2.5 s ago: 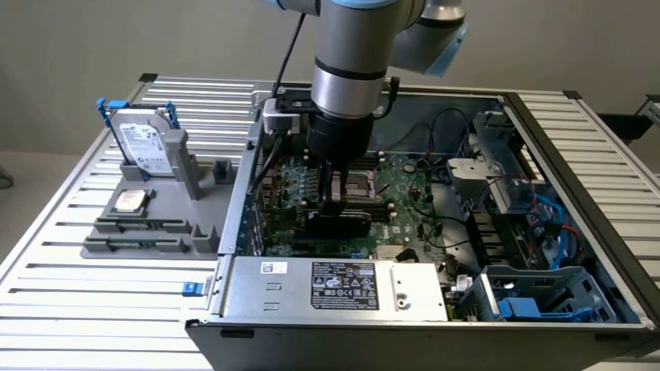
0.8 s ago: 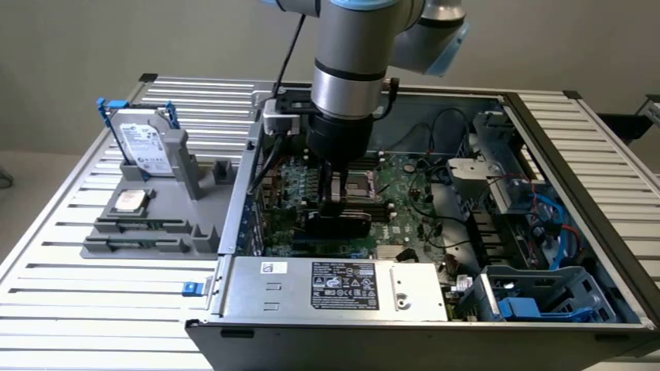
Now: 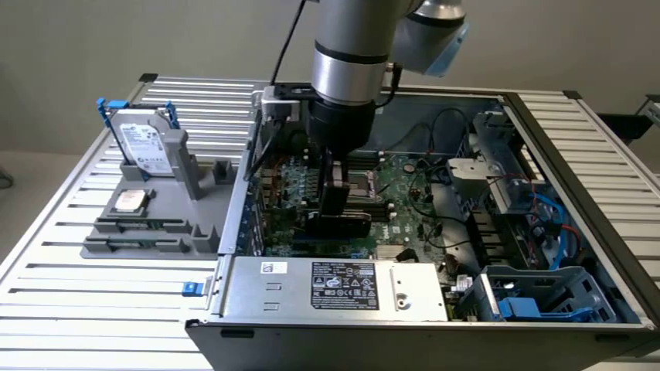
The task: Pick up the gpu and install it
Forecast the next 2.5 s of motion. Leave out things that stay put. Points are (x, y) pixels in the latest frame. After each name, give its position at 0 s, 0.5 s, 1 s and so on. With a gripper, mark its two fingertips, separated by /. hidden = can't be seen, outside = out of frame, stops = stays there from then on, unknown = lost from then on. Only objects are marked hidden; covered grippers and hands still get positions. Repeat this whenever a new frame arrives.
gripper: (323, 198)/(325, 221) (323, 186)/(326, 218) (324, 171)/(327, 211) (324, 161)/(328, 202) (324, 164)/(327, 197) (324, 170)/(326, 194)

